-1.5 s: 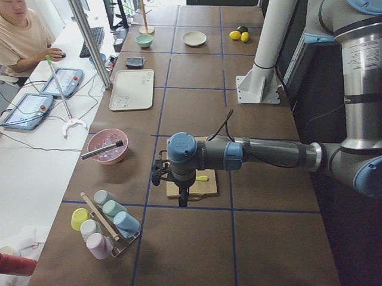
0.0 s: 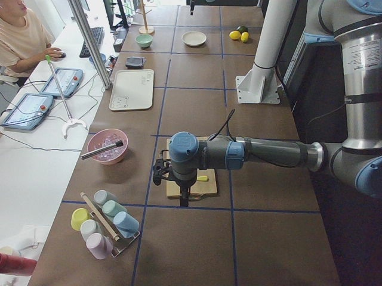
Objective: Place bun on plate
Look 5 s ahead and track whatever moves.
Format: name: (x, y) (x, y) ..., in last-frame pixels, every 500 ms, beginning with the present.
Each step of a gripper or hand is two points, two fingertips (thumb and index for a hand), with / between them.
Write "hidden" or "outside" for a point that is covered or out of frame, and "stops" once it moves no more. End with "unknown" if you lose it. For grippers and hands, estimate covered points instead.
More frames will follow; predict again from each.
cream round plate: (194, 39) (194, 39) (194, 39) (194, 39) (195, 39) (194, 44) (189, 60) (184, 77) (187, 84) (189, 87) (189, 87)
human hand on the right: outside outside outside outside outside (86, 28)/(91, 26) (64, 27)/(68, 24) (43, 26)/(45, 22) outside outside outside
robot's right gripper: (193, 17)/(193, 13) (195, 28)/(194, 25) (196, 33)/(196, 30) (197, 35)/(196, 33) (196, 34)/(196, 34) (191, 34)/(191, 33) (182, 46)/(182, 46) (184, 68)/(184, 68) (190, 78)/(190, 78) (185, 74)/(186, 71) (170, 44)/(171, 39)

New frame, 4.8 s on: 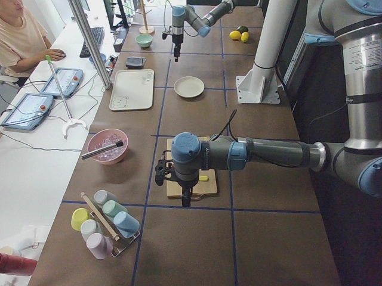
small white bun: hidden hidden hidden hidden (186, 143) (186, 143) (186, 142) (185, 139) (185, 137) (185, 124) (186, 108)
human hand on the left: (60, 52)/(66, 55) (59, 51)/(64, 54) (57, 50)/(62, 52) (50, 44)/(54, 45) (27, 22)/(28, 18) (18, 14)/(16, 9) (17, 15)/(15, 10) (17, 16)/(14, 11) (16, 16)/(13, 11) (25, 23)/(24, 19) (38, 31)/(39, 30)
robot's left gripper: (187, 202)/(189, 181) (176, 196)/(180, 174) (166, 190)/(172, 169) (164, 171)/(171, 153) (176, 148)/(178, 133) (181, 147)/(182, 134) (182, 152)/(184, 139) (184, 149)/(184, 142) (181, 139)/(181, 136) (175, 110)/(175, 107) (179, 89)/(179, 87)
robot's right gripper: (174, 57)/(176, 52) (171, 25)/(170, 19) (189, 6)/(186, 2) (198, 4)/outside stops

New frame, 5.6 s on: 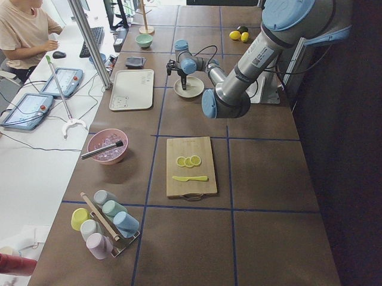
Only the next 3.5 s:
human hand on the left: (54, 41)/(58, 43) (74, 27)/(80, 27) (91, 14)/(100, 13) stops
robot's left gripper: (185, 90)/(185, 87) (183, 89)/(183, 80) (172, 99)/(173, 88) (154, 133)/(160, 119) (147, 177)/(155, 160) (161, 213)/(166, 190) (171, 223)/(174, 200) (169, 221)/(173, 198)

